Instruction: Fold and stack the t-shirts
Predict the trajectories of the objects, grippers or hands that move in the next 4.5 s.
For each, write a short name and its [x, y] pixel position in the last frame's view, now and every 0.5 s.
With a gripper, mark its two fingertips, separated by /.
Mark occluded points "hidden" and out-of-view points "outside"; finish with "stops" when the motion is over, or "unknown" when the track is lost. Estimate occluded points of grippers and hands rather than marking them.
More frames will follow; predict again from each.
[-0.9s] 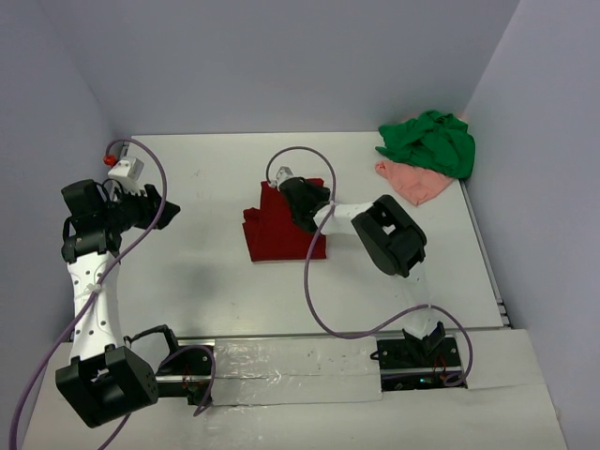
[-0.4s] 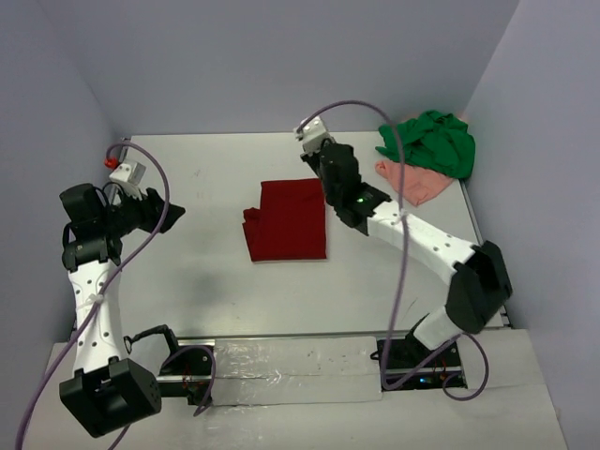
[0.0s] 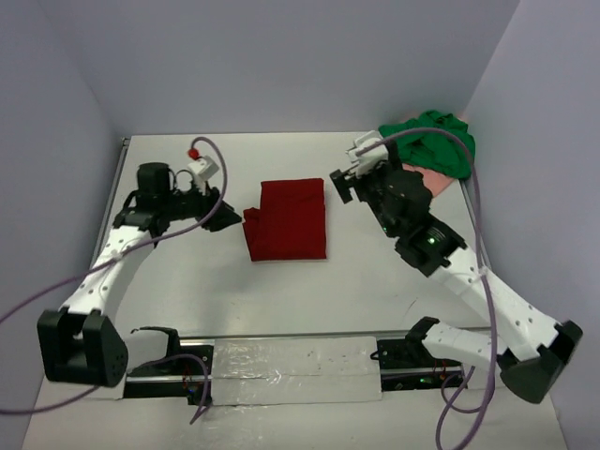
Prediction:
folded red t-shirt: [289, 221] [288, 221] [288, 221] [252, 204] [191, 186] [189, 183] [189, 183] [187, 178] [179, 162] [174, 153]
left gripper: [235, 223]/[241, 217] [261, 221]/[268, 217] [286, 220]/[295, 217] [253, 199]/[263, 197] [187, 169]/[196, 168] [163, 161]/[176, 158] [172, 171]/[187, 165] [178, 206]/[192, 206] [167, 188]/[178, 186] [161, 178]/[171, 174]
right gripper: [345, 202]/[364, 199] [366, 205]/[384, 204] [386, 208]/[404, 210] [402, 209]/[421, 212] [412, 213]/[431, 218] [413, 217]/[433, 221] [403, 217]/[422, 221] [405, 219]/[424, 222] [408, 221]/[427, 225] [410, 222]/[429, 226]

